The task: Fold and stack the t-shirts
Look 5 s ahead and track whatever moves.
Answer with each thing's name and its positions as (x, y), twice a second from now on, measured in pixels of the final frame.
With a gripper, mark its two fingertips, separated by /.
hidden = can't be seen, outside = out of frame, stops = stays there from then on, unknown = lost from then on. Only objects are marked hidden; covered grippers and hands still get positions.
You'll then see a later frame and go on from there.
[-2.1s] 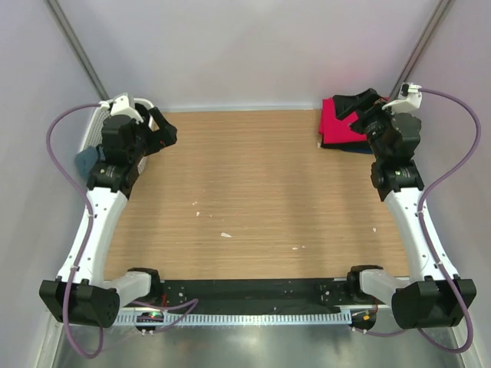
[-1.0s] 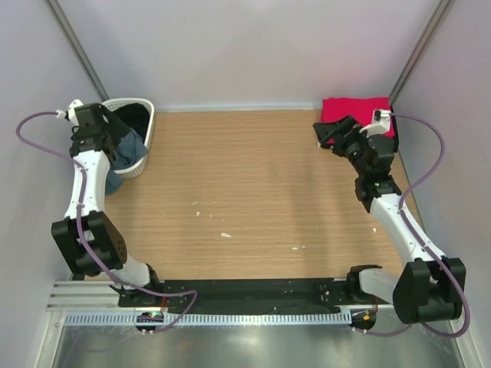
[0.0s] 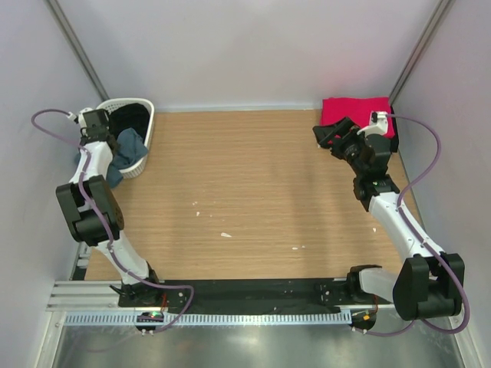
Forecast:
blue-grey t-shirt: (111, 157) (115, 150) (169, 135) (186, 163) (240, 180) (261, 192) stops
white laundry basket: (117, 138) (117, 138) (116, 138) (121, 139) (134, 143) (134, 143) (134, 143) (131, 143) (126, 142) (121, 142) (121, 142)
black t-shirt with blue star print: (127, 132) (127, 132) (124, 133) (128, 135) (140, 139) (140, 139) (140, 139) (138, 138) (133, 138) stops
robot's left gripper: (107, 152)/(108, 151) (121, 124)/(122, 123) (207, 100)/(208, 100) (265, 157)/(265, 157) (311, 183)/(320, 187) (243, 150)/(271, 149) (184, 130)/(204, 121) (176, 153)/(189, 147) (161, 163)/(174, 159) (154, 169)/(167, 167) (188, 163)/(211, 164)
robot's right gripper: (315, 128)/(332, 138) (317, 127)/(335, 138) (320, 125)/(338, 136) (342, 132)/(363, 148) (351, 144)/(373, 162) (324, 147)/(347, 159) (283, 163)/(308, 168) (284, 166)/(308, 171) (282, 170)/(306, 174) (285, 170)/(310, 175) (300, 168)/(326, 177)

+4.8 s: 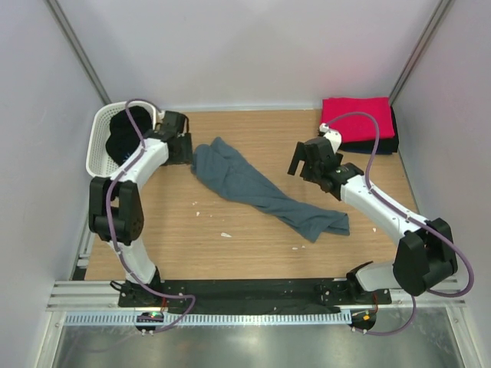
blue-grey t-shirt: (261, 192) (261, 192) (261, 191) (260, 189) (258, 186) (245, 190) (243, 190) (246, 181) (264, 192) (267, 195) (269, 198)
robot's left gripper: (168, 165)/(187, 163) (196, 166)/(219, 168) (196, 177)/(215, 175) (196, 177)/(212, 171) (205, 168)/(206, 168) (196, 161)/(196, 160) (189, 175)/(190, 175) (165, 155)/(166, 155) (180, 196)/(181, 195) (174, 185)/(197, 175) (185, 212)/(203, 201)
robot's right gripper: (293, 168)/(319, 175) (309, 185)/(334, 196) (308, 194)/(333, 205) (306, 194)/(331, 204) (301, 212)/(325, 223) (286, 223)/(309, 231) (288, 220)/(289, 221) (297, 167)/(297, 167) (324, 176)/(324, 176) (323, 171)/(323, 171) (327, 176)/(327, 176)

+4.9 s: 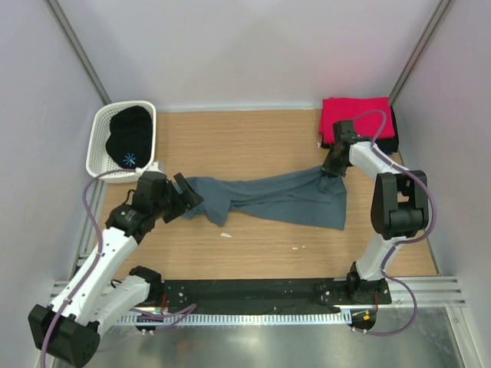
robot's left gripper: (184, 209)/(201, 198) (193, 215)/(208, 205) (204, 215)/(219, 207) (197, 211)/(207, 206) (194, 209)/(200, 206) (191, 211)/(195, 209) (190, 208)/(194, 205) (207, 202)/(213, 197) (224, 217)/(234, 210) (228, 212)/(237, 206) (233, 209)/(237, 206)
robot's right gripper: (326, 176)/(326, 176) (329, 162)/(342, 168) (298, 164)/(318, 170) (237, 210)/(251, 210) (224, 221)/(236, 219) (229, 215)/(229, 215) (229, 181)/(229, 181) (241, 169)/(241, 169) (249, 173)/(249, 173) (254, 177)/(254, 177) (255, 179)/(255, 179)

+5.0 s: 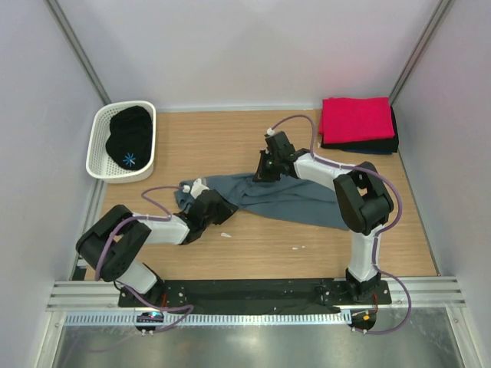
blue-grey t-shirt: (271, 196) (271, 196) (271, 197) (271, 195) (267, 193) (263, 192) (257, 200) (254, 198) stops
robot's left gripper: (233, 209)/(236, 206) (230, 205)/(232, 203) (228, 209)/(229, 209) (225, 177)/(226, 177) (194, 169)/(194, 169) (167, 167)/(167, 167) (171, 172)/(171, 172) (186, 155)/(186, 155) (186, 146)/(186, 145) (190, 147)/(190, 147) (190, 148)/(191, 148)
robot's right gripper: (256, 180)/(256, 180) (256, 181)/(256, 181) (257, 183)/(257, 183) (256, 177)/(256, 177) (255, 161)/(255, 161) (253, 160)/(253, 160) (247, 176)/(247, 176) (242, 177)/(242, 177) (241, 156)/(244, 157) (273, 177)/(290, 181) (309, 199)/(322, 205)

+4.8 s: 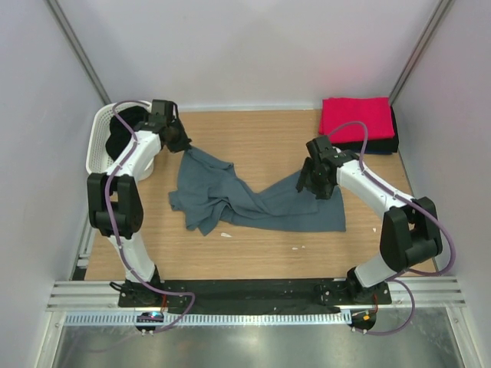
blue-grey t-shirt: (252, 196) (252, 196) (252, 196) (248, 193) (246, 191) (251, 195) (253, 197) (253, 197) (249, 186) (228, 159) (207, 181)
robot's left gripper: (190, 147)/(190, 147) (190, 150)/(190, 150) (189, 149)/(190, 149) (188, 145)/(188, 145) (179, 129)/(179, 129) (180, 142)/(180, 142) (180, 145)/(181, 145) (181, 146)/(181, 146) (172, 123)/(173, 123) (117, 80)/(118, 80) (9, 156)/(10, 156)
robot's right gripper: (300, 190)/(316, 196) (309, 205)/(321, 210) (311, 209)/(319, 213) (317, 200)/(317, 200) (318, 198)/(318, 198) (316, 211)/(325, 214) (318, 208)/(326, 210) (322, 213)/(322, 213) (320, 167)/(320, 167) (348, 88)/(348, 88) (413, 94)/(413, 94)

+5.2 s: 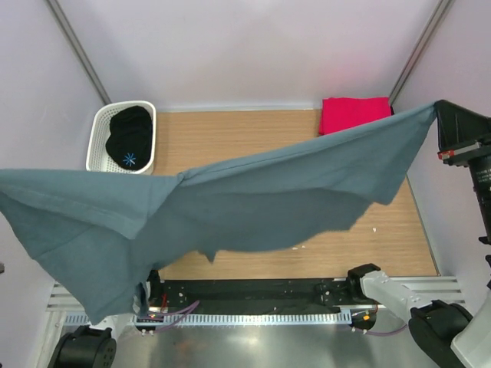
blue-grey t-shirt: (198, 212) (256, 216) (244, 180) (245, 168) (245, 167) (244, 166) (232, 144) (212, 166) (215, 180) (255, 186) (249, 175)
robot's left gripper: outside (155, 89)/(155, 89) (186, 96)/(186, 96) (193, 85)/(194, 85) (189, 91)/(190, 91) (175, 86)/(175, 86) (121, 75)/(121, 75) (51, 95)/(51, 95) (21, 72)/(22, 72) (150, 67)/(150, 67) (176, 85)/(177, 85)
robot's right gripper: (437, 95)/(437, 95) (351, 108)/(351, 108) (335, 133)/(335, 133) (332, 110)/(332, 110) (331, 105)/(331, 105) (333, 105)/(333, 105) (383, 71)/(383, 71) (405, 93)/(405, 93) (443, 94)/(443, 94) (385, 106)/(385, 106) (353, 130)/(353, 130)

